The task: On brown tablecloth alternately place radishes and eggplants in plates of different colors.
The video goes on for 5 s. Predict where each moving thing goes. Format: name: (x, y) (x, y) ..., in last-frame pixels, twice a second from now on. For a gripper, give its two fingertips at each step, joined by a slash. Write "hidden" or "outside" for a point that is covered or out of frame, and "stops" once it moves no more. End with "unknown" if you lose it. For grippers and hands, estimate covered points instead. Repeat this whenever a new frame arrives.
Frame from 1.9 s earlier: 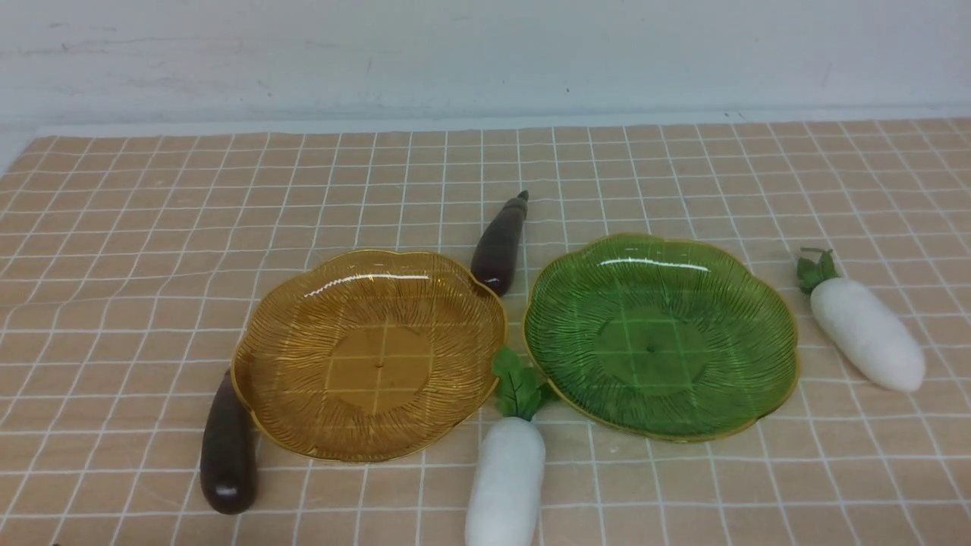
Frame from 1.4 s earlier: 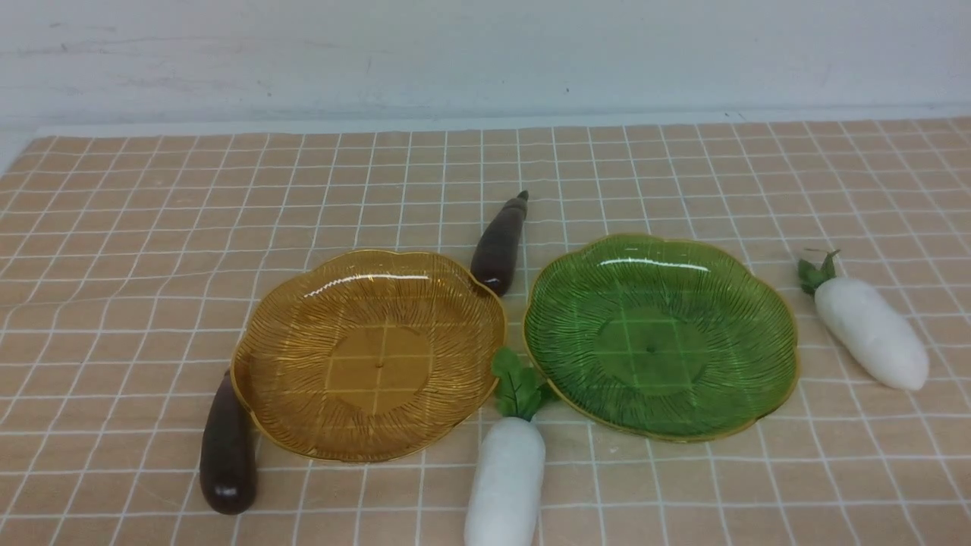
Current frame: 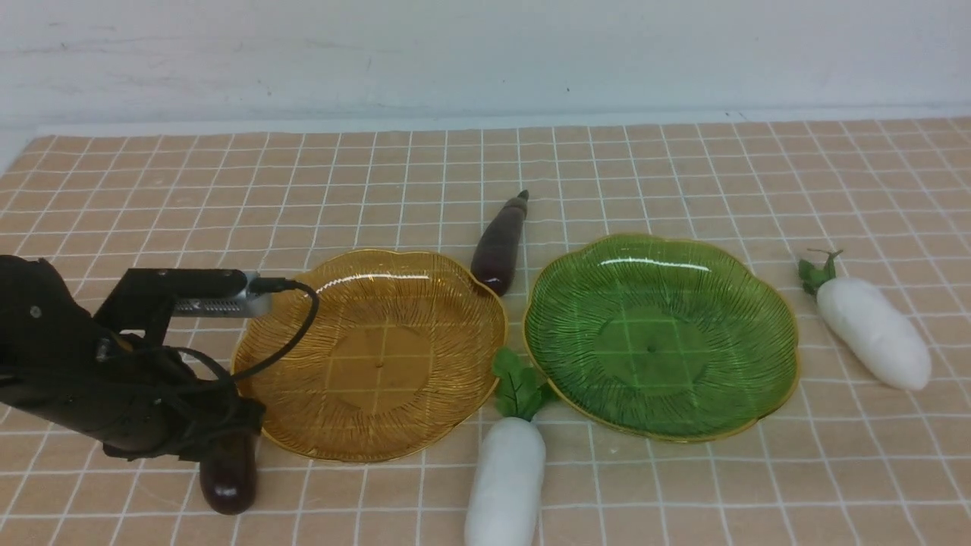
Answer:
dark purple eggplant: (228, 446) (228, 446) (199, 423) (221, 346) (310, 304) (320, 343) stops
white radish with green leaves: (508, 466) (508, 466) (510, 466) (510, 466) (510, 466) (510, 466) (576, 409) (694, 297) (719, 299) (684, 331) (685, 331)
robot's left gripper: (206, 440)/(241, 442) (210, 481)/(268, 482) (170, 460)/(210, 457) (224, 312)/(262, 316) (331, 352)/(366, 357) (319, 344)/(385, 356) (340, 333)/(351, 335) (325, 290)/(325, 290) (420, 215)/(420, 215) (475, 173)/(514, 176) (471, 216)/(520, 224)
robot's right gripper: outside outside (945, 398)/(945, 398) (796, 396)/(797, 396) (609, 430)/(639, 423) (481, 458)/(564, 441) (510, 505)/(570, 491) (626, 334)/(693, 315) (692, 294)/(753, 286) (739, 247)/(812, 226) (757, 235)/(822, 214)

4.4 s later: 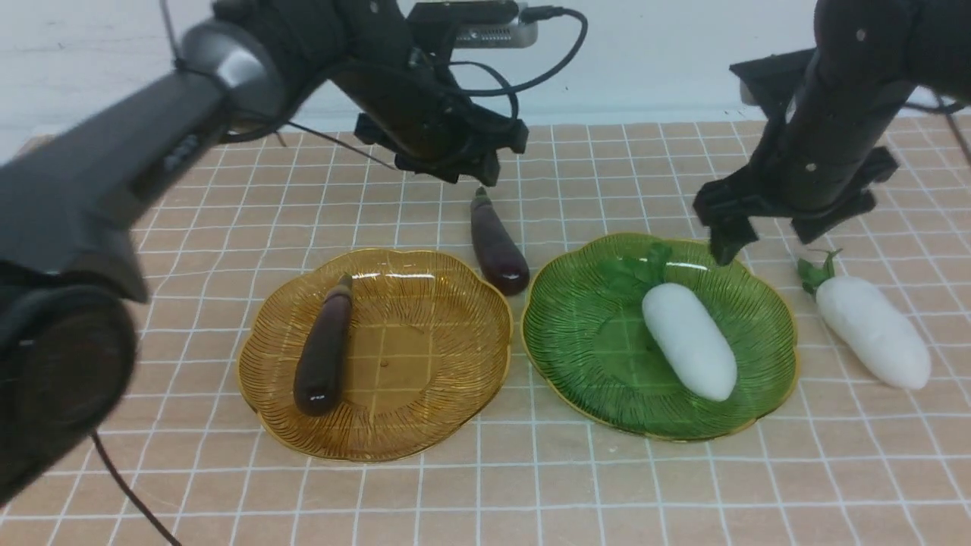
purple eggplant: (498, 246) (498, 246) (499, 247) (474, 252) (450, 257) (425, 262) (397, 294) (370, 326) (367, 352) (372, 375) (372, 375)
white radish with green leaves: (868, 325) (868, 325) (868, 325) (868, 325) (868, 325) (868, 325) (863, 280) (858, 235) (739, 238) (621, 287) (617, 336)
robot's left gripper: (474, 171)/(503, 173) (469, 206)/(519, 215) (483, 228)/(531, 233) (497, 217)/(519, 219) (473, 88)/(499, 91) (446, 235)/(471, 239) (408, 278)/(433, 283) (378, 318)/(402, 326) (367, 328)/(407, 342) (363, 287)/(388, 294) (207, 222)/(207, 222)
robot's right gripper: (720, 259)/(794, 240) (757, 235)/(822, 215) (758, 234)/(823, 214) (766, 228)/(832, 207) (917, 187)/outside (891, 275)/(960, 274) (842, 335)/(902, 329) (841, 299)/(895, 299) (661, 263)/(707, 267) (600, 310)/(649, 307) (651, 266)/(686, 262)

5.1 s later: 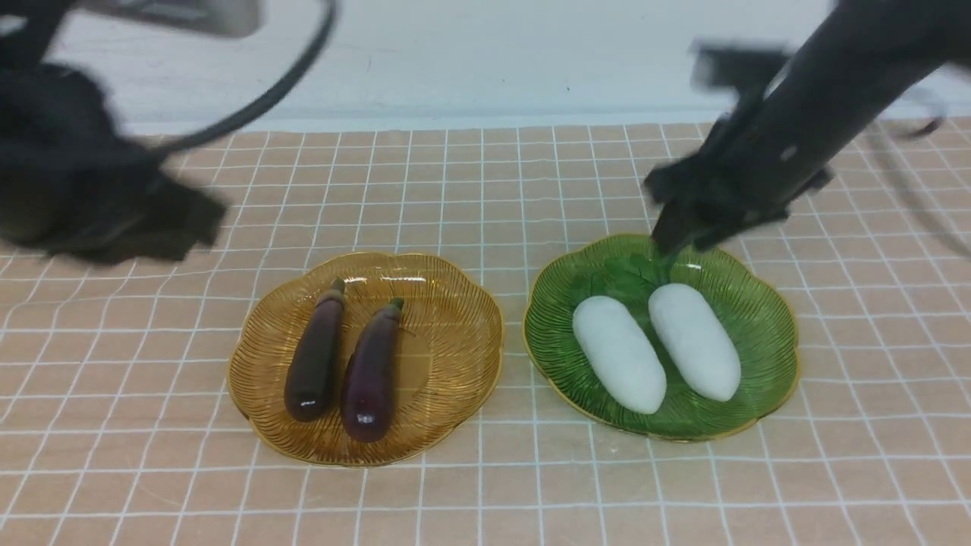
robot's left gripper: (153, 261)/(153, 261) (21, 469)/(21, 469) (94, 463)/(94, 463) (49, 462)/(49, 462) (46, 459)/(46, 459) (16, 502)/(16, 502) outside stops
robot's right gripper: (686, 218)/(705, 215) outside outside outside outside outside outside outside outside outside outside

